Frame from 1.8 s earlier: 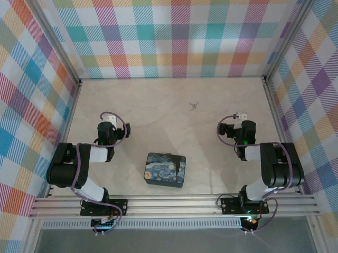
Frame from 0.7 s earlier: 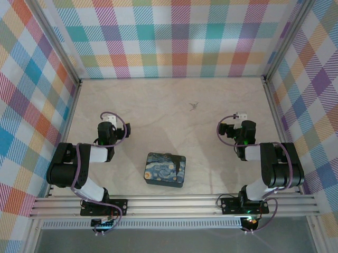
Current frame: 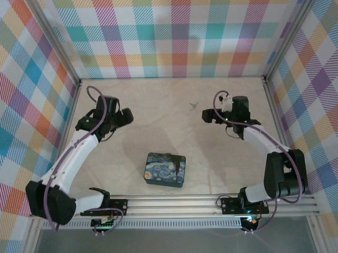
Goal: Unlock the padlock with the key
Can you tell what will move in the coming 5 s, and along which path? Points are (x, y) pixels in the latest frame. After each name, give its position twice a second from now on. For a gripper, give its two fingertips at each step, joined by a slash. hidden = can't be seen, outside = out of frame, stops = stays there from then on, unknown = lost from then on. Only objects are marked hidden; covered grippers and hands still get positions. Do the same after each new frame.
Starry Night tin box: (165, 170) (165, 170) (167, 155) (165, 144) (160, 135) (157, 131) stops
small silver keys on a ring: (194, 106) (194, 106) (194, 106) (194, 106) (194, 106) (194, 106) (194, 106) (194, 106) (194, 106) (194, 114) (192, 128)
robot's left gripper: (110, 120)/(127, 115) (136, 161)/(152, 163) (143, 156)/(157, 158) (146, 122)/(159, 124) (141, 129)/(156, 128) (143, 122)/(156, 118) (137, 115)/(151, 112) (134, 123)/(148, 122) (133, 128)/(148, 126) (138, 128)/(153, 127) (160, 136)/(173, 132)
robot's right gripper: (204, 111)/(219, 110) (203, 115)/(218, 115) (201, 117)/(215, 118) (182, 126)/(193, 125) (172, 133)/(180, 133) (154, 142)/(163, 140) (172, 125)/(182, 124) (192, 103)/(198, 103) (194, 103)/(196, 103) (195, 108)/(195, 108) (195, 126)/(195, 126)

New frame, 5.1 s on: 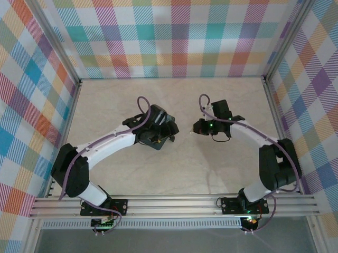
small silver keys on a ring: (192, 131) (178, 137) (175, 135) (174, 134) (171, 134) (170, 133) (166, 134) stops
robot's left gripper: (164, 136)/(176, 131) (175, 139)/(183, 128) (174, 136)/(178, 128) (170, 134)/(174, 126) (168, 135)/(172, 128) (166, 136)/(171, 128) (166, 135)/(170, 128) (167, 132)/(167, 131) (166, 133)/(166, 133) (164, 140)/(169, 130) (166, 137)/(169, 128)
robot's right gripper: (193, 128)/(193, 128) (180, 132)/(180, 132) (176, 132)/(176, 132) (175, 130)/(175, 130) (171, 130)/(171, 130) (171, 130)/(171, 130) (167, 130)/(167, 130) (167, 131)/(167, 131) (168, 130)/(169, 130) (168, 130)/(169, 130) (164, 132)/(164, 132)

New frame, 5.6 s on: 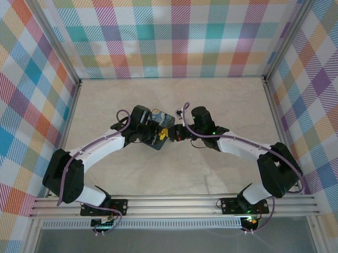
robot's right gripper: (165, 131)/(165, 131) (165, 131)/(166, 131) (165, 133)/(169, 132) (160, 138)/(165, 135) (161, 135)/(164, 133) (165, 133)/(166, 133) (165, 135)/(165, 135) (165, 136)/(165, 136) (166, 135)/(166, 135) (165, 133)/(165, 133) (164, 133)/(164, 133)

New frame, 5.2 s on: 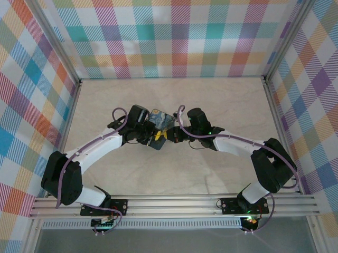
small silver keys on a ring: (163, 138) (163, 137) (162, 137) (161, 138) (162, 138) (162, 139) (161, 138) (161, 138) (161, 138) (164, 139) (172, 137)
robot's left gripper: (159, 134)/(159, 133) (158, 134)/(159, 132) (158, 134)/(159, 131) (158, 133)/(158, 133) (157, 131)/(157, 131) (159, 132)/(159, 132) (161, 133)/(161, 133) (161, 133)/(161, 133) (160, 133)/(160, 133) (154, 135)/(159, 130) (158, 122)/(162, 121)
robot's right gripper: (164, 133)/(164, 133) (163, 133)/(163, 133) (162, 132)/(162, 132) (160, 134)/(162, 134) (165, 134)/(171, 132) (162, 138)/(166, 134) (161, 135)/(163, 132) (162, 136)/(164, 133) (163, 135)/(163, 135) (165, 136)/(165, 136) (173, 132)/(173, 132)

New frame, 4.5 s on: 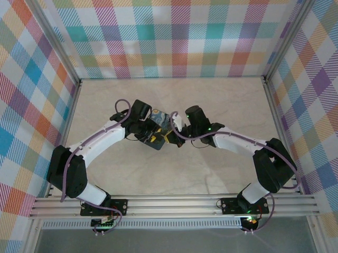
small silver keys on a ring: (164, 139) (172, 137) (175, 135) (174, 134) (171, 134) (169, 133) (167, 133) (169, 128) (170, 123) stops
robot's left gripper: (154, 135)/(159, 130) (158, 122)/(163, 121) (166, 124)/(171, 122) (168, 128)/(172, 123) (168, 128)/(171, 123) (168, 127)/(171, 124) (169, 125)/(169, 125) (168, 115)/(168, 115) (170, 111)/(170, 111) stops
robot's right gripper: (165, 136)/(165, 136) (173, 132)/(173, 132) (176, 130)/(176, 130) (172, 131)/(172, 131) (171, 129)/(171, 129) (170, 129)/(170, 129) (167, 129)/(170, 126) (170, 122)/(175, 121) (168, 117)/(172, 119) stops

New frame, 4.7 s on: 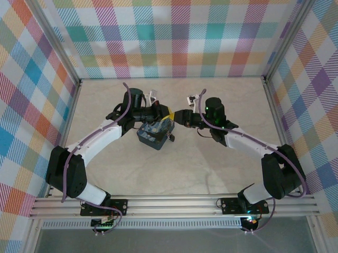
small silver keys on a ring: (171, 121) (172, 121) (172, 121) (173, 125) (175, 129) (174, 130) (174, 131) stops
robot's left gripper: (171, 112)/(171, 112) (172, 111)/(172, 111) (171, 110)/(171, 110) (164, 116)/(168, 113) (167, 123)/(172, 120) (170, 125)/(174, 122) (173, 125)/(174, 124) (173, 124)/(173, 124) (171, 122)/(172, 122) (170, 124)/(170, 123) (171, 121)/(171, 120)
robot's right gripper: (170, 115)/(172, 115) (170, 116)/(171, 117) (171, 116)/(171, 116) (175, 123)/(175, 123) (175, 126)/(175, 126) (174, 127)/(174, 127) (174, 127)/(174, 127) (173, 127)/(174, 127) (171, 126)/(174, 125) (175, 123)/(178, 121) (174, 124)/(179, 120)

